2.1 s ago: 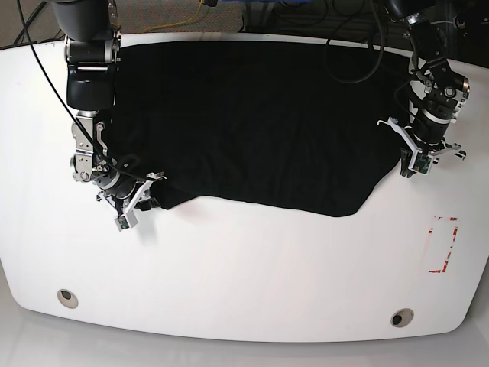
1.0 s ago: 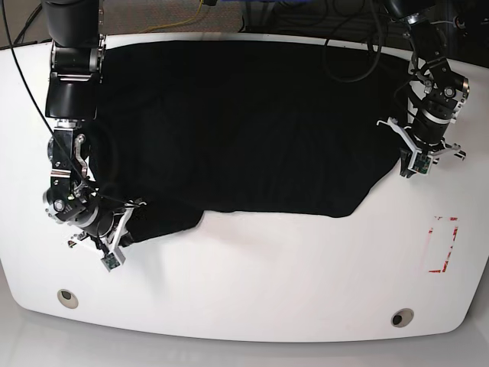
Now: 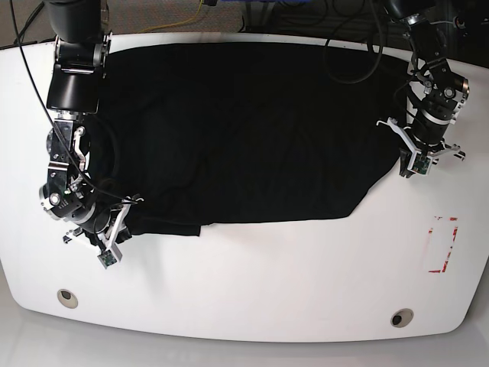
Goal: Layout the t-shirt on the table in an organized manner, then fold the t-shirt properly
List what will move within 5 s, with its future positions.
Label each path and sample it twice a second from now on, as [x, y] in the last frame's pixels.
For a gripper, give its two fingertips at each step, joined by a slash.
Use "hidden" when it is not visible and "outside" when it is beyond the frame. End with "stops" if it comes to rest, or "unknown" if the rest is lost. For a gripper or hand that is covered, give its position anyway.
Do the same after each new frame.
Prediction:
robot's left gripper: [407, 180]/[405, 179] [435, 209]/[394, 195] [421, 217]/[380, 205] [412, 200]/[372, 189] [423, 197]/[405, 195] [401, 193]/[392, 191] [391, 184]/[387, 183] [373, 186]/[369, 185] [386, 194]/[382, 193] [396, 192]/[392, 192] [396, 177]/[392, 176]
robot's right gripper: [126, 239]/[121, 241] [136, 225]/[114, 235] [138, 218]/[116, 228] [141, 210]/[120, 220] [140, 207]/[123, 216] [140, 207]/[123, 215] [139, 206]/[123, 214] [139, 206]/[123, 214] [139, 206]/[123, 214] [144, 202]/[127, 210] [147, 200]/[130, 208]

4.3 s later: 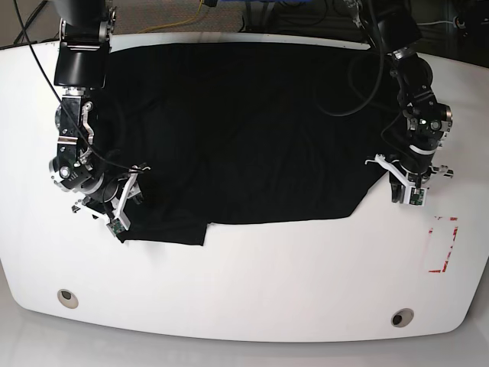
robot's left gripper: [400, 203]/[396, 202] [396, 180]/[392, 179] [392, 169]/[389, 168] [367, 172]/[363, 170] [339, 166]/[336, 164] [314, 149]/[311, 147] [362, 190]/[358, 188] [409, 181]/[406, 180] [404, 165]/[401, 164] [358, 163]/[354, 161] [316, 157]/[313, 155]
robot's right gripper: [141, 204]/[124, 212] [147, 200]/[130, 209] [147, 199]/[130, 208] [148, 196]/[132, 204] [148, 198]/[131, 207] [148, 197]/[131, 206] [148, 197]/[131, 206] [148, 197]/[132, 206] [148, 197]/[132, 205] [149, 193]/[132, 202] [149, 192]/[133, 201]

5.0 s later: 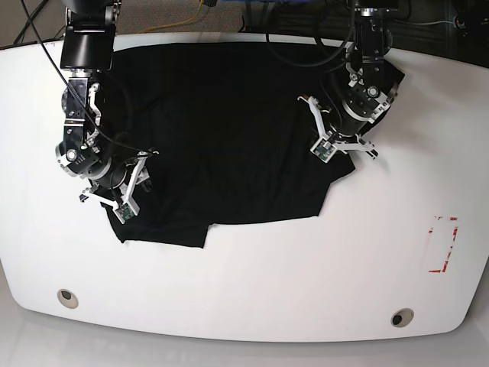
robot's left gripper: [316, 157]/[313, 155] [315, 156]/[312, 153] [323, 170]/[320, 168] [380, 197]/[350, 185] [389, 189]/[349, 178] [377, 184]/[340, 174] [367, 179]/[332, 169] [351, 180]/[319, 168] [347, 177]/[326, 169] [341, 177]/[339, 176] [356, 193]/[355, 192]

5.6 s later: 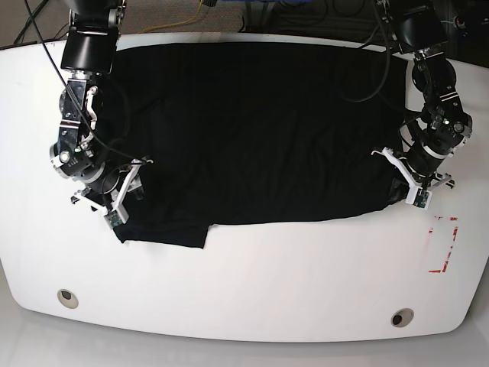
black t-shirt: [244, 136] [245, 137] [246, 137] [246, 138] [248, 138] [249, 138] [251, 139] [251, 148] [251, 158] [248, 150] [243, 137]
robot's left gripper: [392, 203]/[390, 203] [397, 204]/[395, 203] [404, 207]/[403, 206] [410, 207]/[408, 207] [410, 207]/[408, 207] [413, 208]/[412, 207] [414, 208]/[412, 207] [423, 229]/[421, 229] [424, 234]/[423, 234] [419, 212]/[418, 211] [412, 175]/[411, 174]
robot's right gripper: [144, 198]/[127, 206] [127, 238]/[110, 241] [131, 258]/[116, 257] [120, 247]/[105, 244] [124, 227]/[110, 223] [137, 228]/[123, 225] [132, 226]/[131, 226] [113, 238]/[112, 238] [110, 237]/[108, 237] [108, 216]/[106, 216] [107, 191]/[106, 191]

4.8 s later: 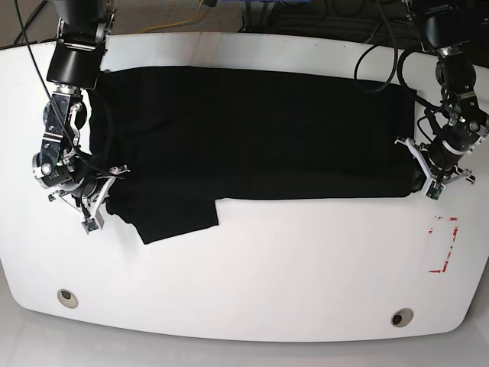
black t-shirt: [244, 140] [243, 132] [243, 126] [240, 119] [238, 112] [237, 106] [243, 108] stops
robot's left gripper: [414, 188]/[413, 187] [413, 163]/[411, 162] [417, 155]/[416, 155] [421, 153]/[420, 152] [421, 140]/[420, 139] [440, 143]/[408, 122] [475, 176]/[438, 160] [459, 197]/[419, 178] [468, 185]/[428, 166] [414, 172]/[406, 168] [378, 136]/[377, 135]
robot's right gripper: [107, 200]/[106, 201] [109, 170]/[108, 171] [109, 158]/[108, 158] [98, 156]/[97, 156] [100, 138]/[99, 138] [110, 125]/[85, 134] [94, 157]/[65, 166] [116, 174]/[86, 183] [125, 171]/[94, 179] [136, 172]/[129, 175] [143, 137]/[142, 138]

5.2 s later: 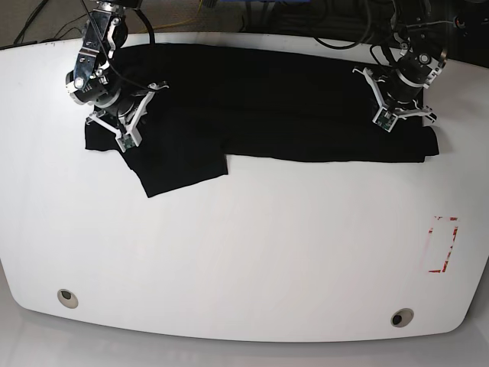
black t-shirt: [246, 109] [244, 128] [241, 135] [244, 128] [244, 128] [244, 128] [244, 128] [246, 128] [247, 128] [250, 126] [253, 124]
robot's left gripper: [376, 125]/[375, 124] [374, 136]/[372, 135] [374, 138]/[372, 137] [384, 145]/[383, 144] [397, 155]/[377, 141] [411, 175]/[383, 156] [418, 181]/[390, 163] [417, 181]/[389, 163] [417, 181]/[389, 163] [417, 180]/[389, 162] [416, 178]/[388, 159]
robot's right gripper: [148, 122]/[147, 122] [147, 136]/[146, 136] [137, 149]/[136, 149] [124, 176]/[103, 185] [148, 203]/[124, 211] [156, 212]/[134, 215] [164, 203]/[143, 206] [180, 197]/[162, 202] [171, 199]/[170, 199] [183, 191]/[183, 191] [193, 152]/[192, 153]

